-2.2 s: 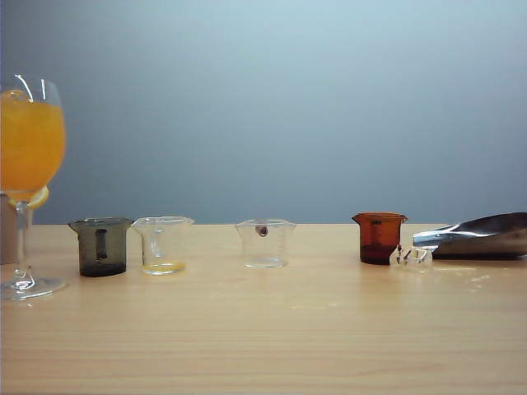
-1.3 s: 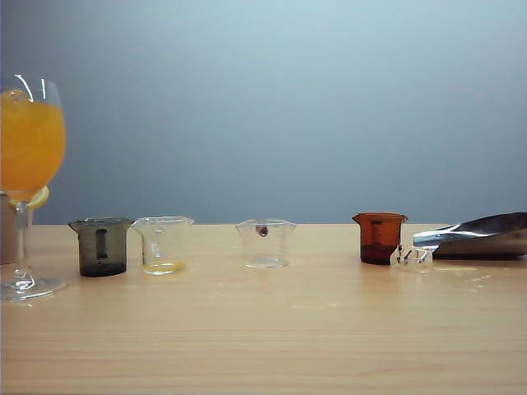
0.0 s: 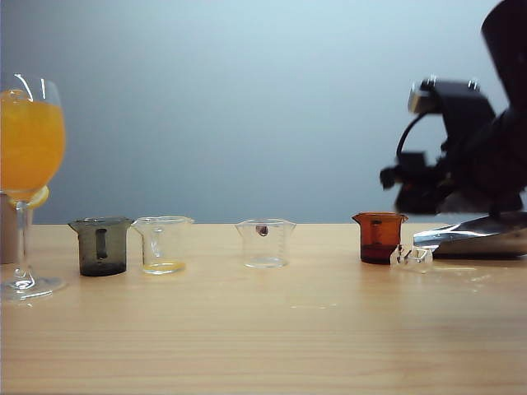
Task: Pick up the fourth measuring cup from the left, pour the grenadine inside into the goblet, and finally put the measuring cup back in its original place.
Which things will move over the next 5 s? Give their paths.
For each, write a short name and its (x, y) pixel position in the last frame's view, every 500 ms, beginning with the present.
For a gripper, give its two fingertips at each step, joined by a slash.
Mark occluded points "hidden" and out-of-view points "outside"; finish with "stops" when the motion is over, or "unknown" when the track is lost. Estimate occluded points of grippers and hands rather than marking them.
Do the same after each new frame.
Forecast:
amber glass measuring cup: (380, 238) (380, 238) (380, 238) (380, 238) (380, 238) (381, 237) (382, 221) (379, 186) (344, 123) (263, 73) (175, 60)
robot's right gripper: (401, 207)/(438, 206) (360, 225)/(420, 224) (353, 237)/(409, 237) (343, 231)/(397, 231) (345, 239)/(399, 240) (347, 242)/(401, 245) (360, 241)/(389, 243) (357, 189)/(386, 192) (318, 126)/(344, 132) (249, 63)/(274, 71) (139, 57)/(167, 67)

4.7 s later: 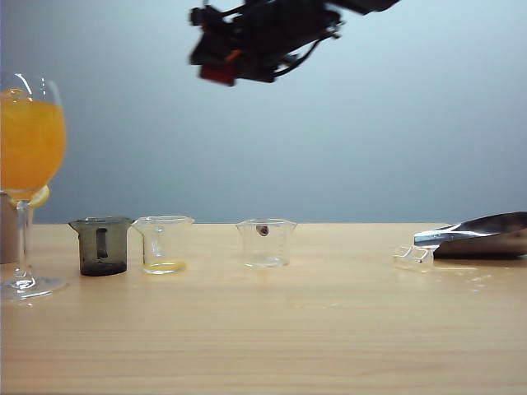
amber glass measuring cup: (222, 60) (141, 59) (115, 59) (97, 56) (75, 54) (65, 53) (59, 49) (54, 44) (49, 39) (42, 35) (37, 32)
robot's right gripper: (195, 59)/(220, 69) (108, 61)/(138, 69) (74, 68)/(106, 69) (63, 67)/(95, 65) (40, 61)/(73, 58) (28, 64)/(59, 56) (29, 67)/(55, 52) (28, 69)/(49, 47) (25, 70)/(42, 43) (22, 70)/(35, 40) (19, 70)/(28, 37)

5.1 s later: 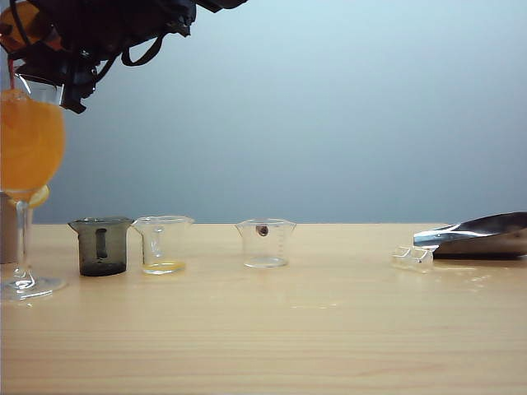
amber glass measuring cup: (36, 31) (36, 31) (38, 32) (39, 32) (44, 34) (46, 36) (44, 33) (41, 25) (65, 20) (139, 0) (221, 6)
robot's right gripper: (17, 70)/(26, 36) (21, 71)/(26, 36) (25, 73)/(26, 36) (27, 67)/(24, 27) (32, 65)/(24, 24) (33, 64)/(22, 22) (32, 63)/(23, 22) (20, 58)/(35, 28) (35, 45)/(62, 30) outside (191, 2)/(215, 12)

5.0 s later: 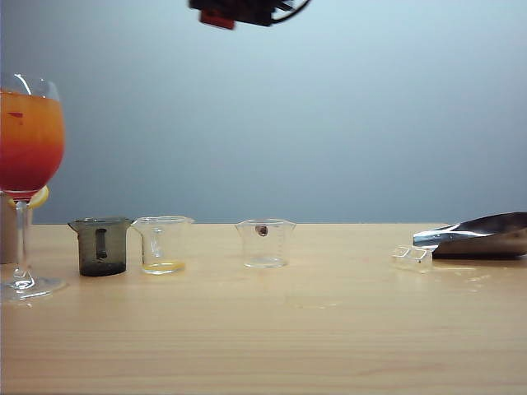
amber glass measuring cup: (221, 6) (272, 39) (313, 107) (342, 162) (358, 202) (358, 224) (352, 235) stops
robot's right gripper: (191, 2)/(215, 11) (247, 42)/(269, 47) (289, 110)/(313, 111) (327, 172)/(352, 171) (335, 216)/(360, 215) (335, 231)/(360, 231) (327, 238)/(363, 238) (324, 244)/(364, 244) (329, 250)/(369, 251) (339, 221)/(381, 224) (377, 51)/(379, 52)

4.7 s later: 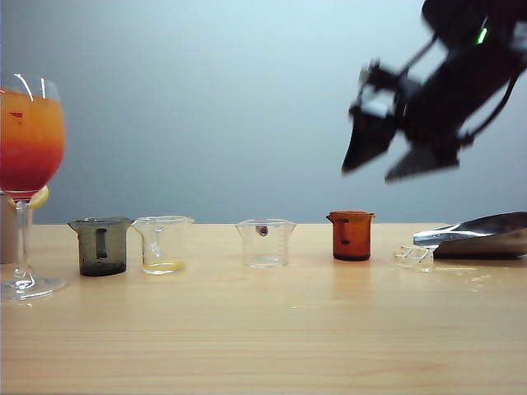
robot's right gripper: (343, 185)/(386, 192) outside outside outside outside outside outside outside outside outside outside

